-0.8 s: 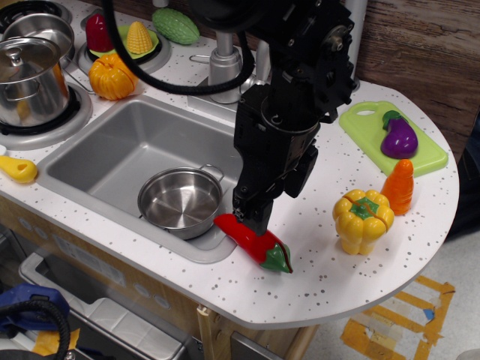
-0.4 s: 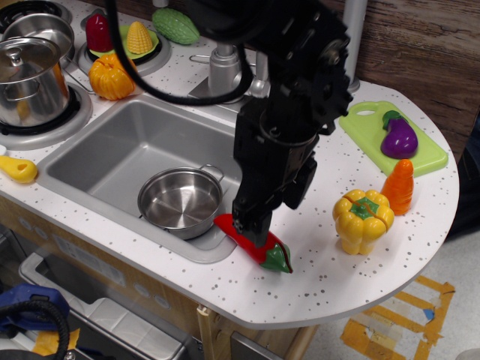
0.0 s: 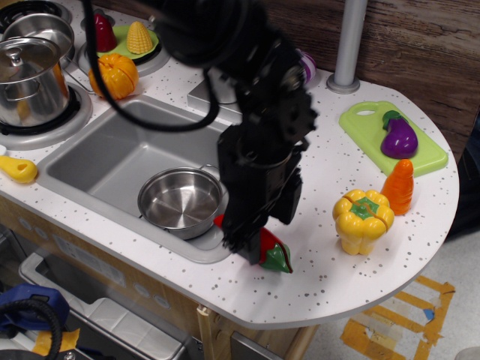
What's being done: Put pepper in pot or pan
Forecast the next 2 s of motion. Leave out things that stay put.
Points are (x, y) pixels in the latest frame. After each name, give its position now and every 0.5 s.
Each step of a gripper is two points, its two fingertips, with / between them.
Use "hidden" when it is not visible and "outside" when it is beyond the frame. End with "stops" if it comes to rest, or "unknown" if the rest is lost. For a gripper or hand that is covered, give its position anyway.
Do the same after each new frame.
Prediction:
red chili pepper: (255, 243) (239, 220) (223, 197) (200, 158) (187, 178)
black robot gripper: (251, 260)/(283, 221) (235, 239)/(267, 207) (219, 218)/(251, 192) (190, 177)/(222, 158) (174, 195)/(205, 178)

